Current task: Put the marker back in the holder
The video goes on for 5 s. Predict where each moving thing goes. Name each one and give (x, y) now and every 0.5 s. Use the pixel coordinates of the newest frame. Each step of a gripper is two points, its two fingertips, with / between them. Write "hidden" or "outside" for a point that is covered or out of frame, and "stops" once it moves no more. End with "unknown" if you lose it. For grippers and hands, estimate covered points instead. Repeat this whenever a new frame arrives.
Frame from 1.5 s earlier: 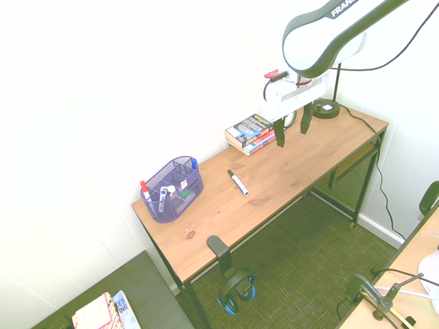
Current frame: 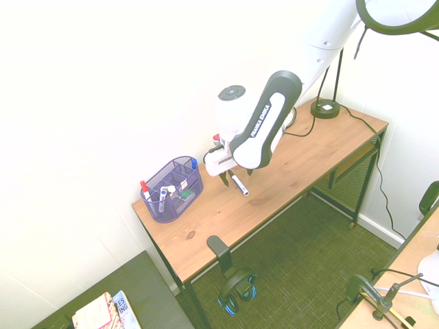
white marker with black cap: (238, 182) (239, 182) (240, 182) (238, 179) (201, 154) (172, 140) (162, 147) (161, 153) (169, 156) (174, 162) (178, 159)
robot gripper: (227, 186)/(250, 175) (232, 187)/(249, 179) (237, 188)/(248, 184) (238, 187)/(244, 185) (199, 161)/(206, 161) (165, 145)/(170, 148) (157, 144)/(160, 149) (156, 149)/(159, 154) (163, 152)/(166, 158) (168, 158)/(171, 164) (172, 154)/(175, 160)

